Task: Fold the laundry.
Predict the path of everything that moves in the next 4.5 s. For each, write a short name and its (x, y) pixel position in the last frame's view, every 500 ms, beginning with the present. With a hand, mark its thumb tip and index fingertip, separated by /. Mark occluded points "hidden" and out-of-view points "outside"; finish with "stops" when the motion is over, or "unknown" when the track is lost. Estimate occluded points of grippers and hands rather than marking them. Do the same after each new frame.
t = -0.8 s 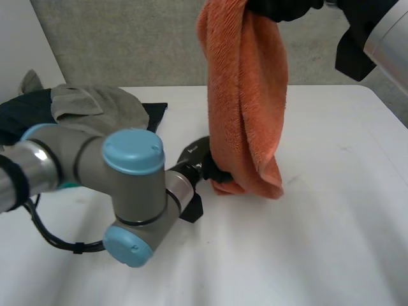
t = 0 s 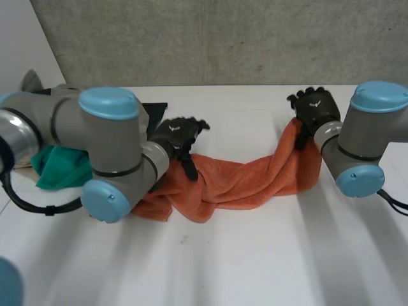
orange towel: (226, 179) (216, 177) (206, 174) (199, 174) (198, 152) (209, 148) (224, 149) (238, 150) (246, 166) (254, 182)
left robot hand: (193, 178)/(208, 127) (160, 189)/(173, 152) (128, 200)/(138, 176) (119, 190)/(126, 176) (99, 134)/(104, 121) (106, 135)/(112, 123) (121, 154)/(127, 141) (136, 172)/(143, 160) (142, 164)/(157, 138) (149, 157)/(172, 115)
right robot hand: (300, 147)/(289, 99) (301, 165)/(285, 123) (302, 183)/(281, 148) (294, 171)/(280, 151) (355, 106)/(346, 94) (367, 113)/(358, 101) (362, 140)/(352, 128) (358, 166)/(346, 155) (361, 165)/(348, 138) (365, 164)/(350, 122)

